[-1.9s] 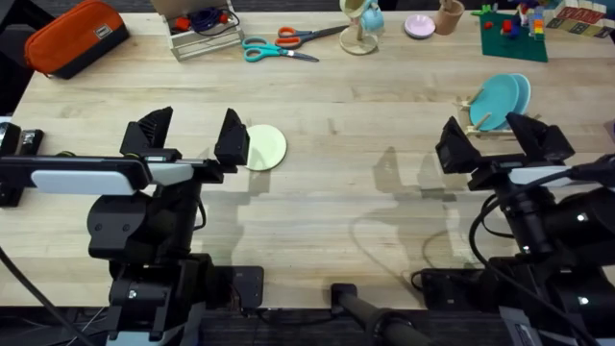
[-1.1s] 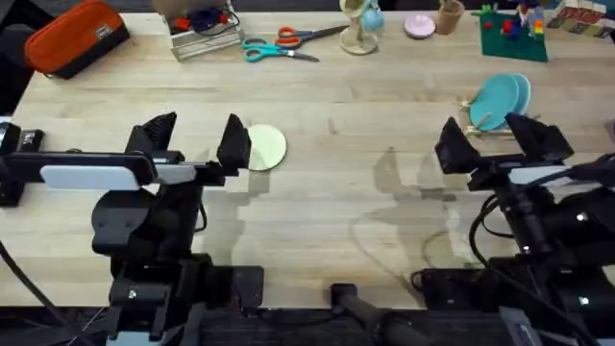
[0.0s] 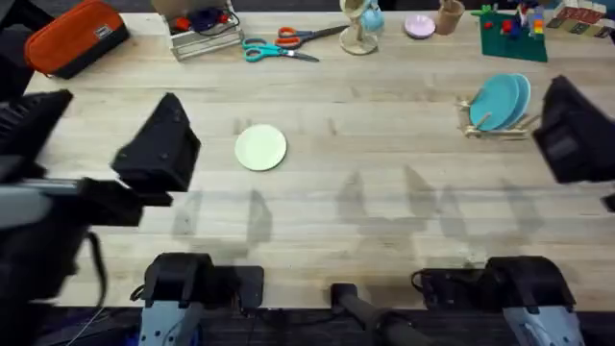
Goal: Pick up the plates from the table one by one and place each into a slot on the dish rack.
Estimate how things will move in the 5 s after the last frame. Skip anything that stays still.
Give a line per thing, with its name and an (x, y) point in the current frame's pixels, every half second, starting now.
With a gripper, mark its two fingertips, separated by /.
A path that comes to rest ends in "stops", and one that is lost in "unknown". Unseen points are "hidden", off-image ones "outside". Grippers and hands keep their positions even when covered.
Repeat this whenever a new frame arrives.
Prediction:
robot's left gripper: (66, 90)/(162, 92) (37, 59)/(145, 61) (76, 43)/(169, 42) (89, 43)/(177, 41) (125, 42)/(142, 41) (149, 41)/(149, 41) (204, 53)/(205, 53) (222, 86)/(222, 86) (227, 109)/(227, 109) (236, 121)/(236, 121) (242, 129)/(242, 129)
robot's right gripper: (566, 80)/outside (597, 46)/outside (554, 76)/outside (533, 80)/(612, 73) stops

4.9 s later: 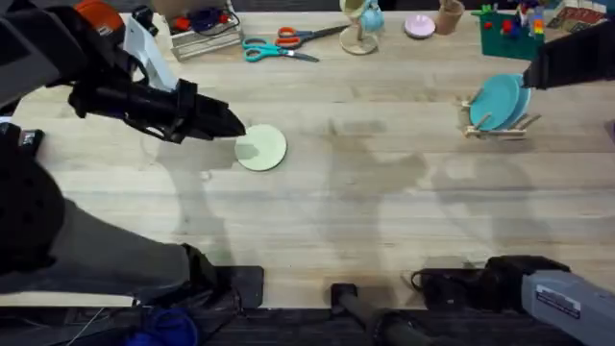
robot's left gripper: (242, 129)/(242, 129) (244, 137)/(244, 137) (249, 142)/(249, 142) stops
robot's right gripper: (534, 79)/(613, 72) (534, 80)/(613, 74) (533, 85)/(612, 79) (527, 83)/(603, 79) (463, 64)/(516, 75) (366, 96)/(403, 110) (336, 104)/(367, 123) (292, 115)/(323, 134) (266, 130)/(297, 146) (261, 129)/(294, 144) (254, 121)/(285, 137)

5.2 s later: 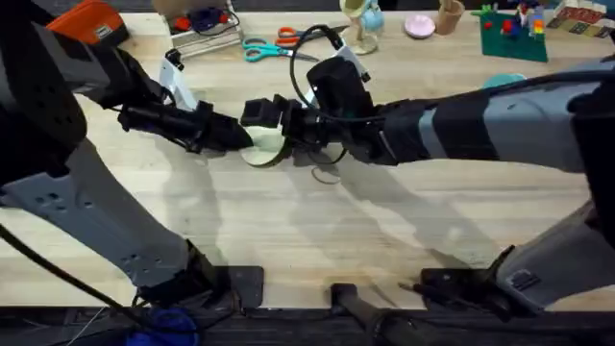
pale green plate: (263, 141) (262, 141) (262, 141) (268, 144) (333, 125) (398, 106) (468, 92) (538, 80) (590, 72) (569, 81) (560, 80)
robot's left gripper: (249, 141)/(249, 141) (249, 141)/(249, 141) (249, 140)/(249, 140) (243, 141)/(243, 141) (222, 124)/(222, 124) (213, 125)/(214, 125) (174, 128)/(221, 122) (173, 132)/(220, 126) stops
robot's right gripper: (248, 123)/(280, 139) (260, 138)/(272, 144) (266, 146)/(266, 147) (274, 147)/(274, 147) (314, 139)/(315, 139) (399, 113)/(399, 113) (490, 88)/(490, 88) (586, 81)/(586, 81) (603, 79)/(603, 79) (576, 89)/(576, 89) (569, 84)/(569, 84)

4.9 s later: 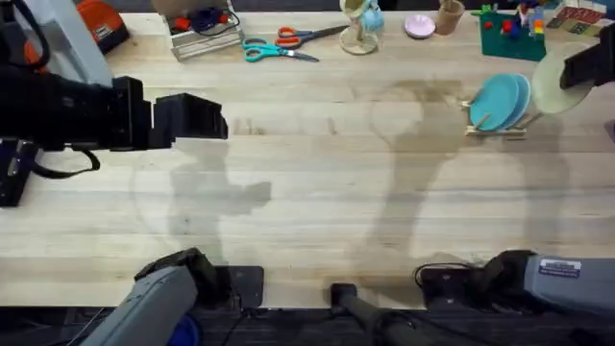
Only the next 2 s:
pale green plate: (563, 78) (548, 87) (529, 98) (520, 101) (519, 102)
robot's right gripper: (571, 84)/(571, 84) (554, 92)/(554, 92) (539, 99)/(540, 99) (531, 102)/(539, 102) (536, 96)/(545, 96)

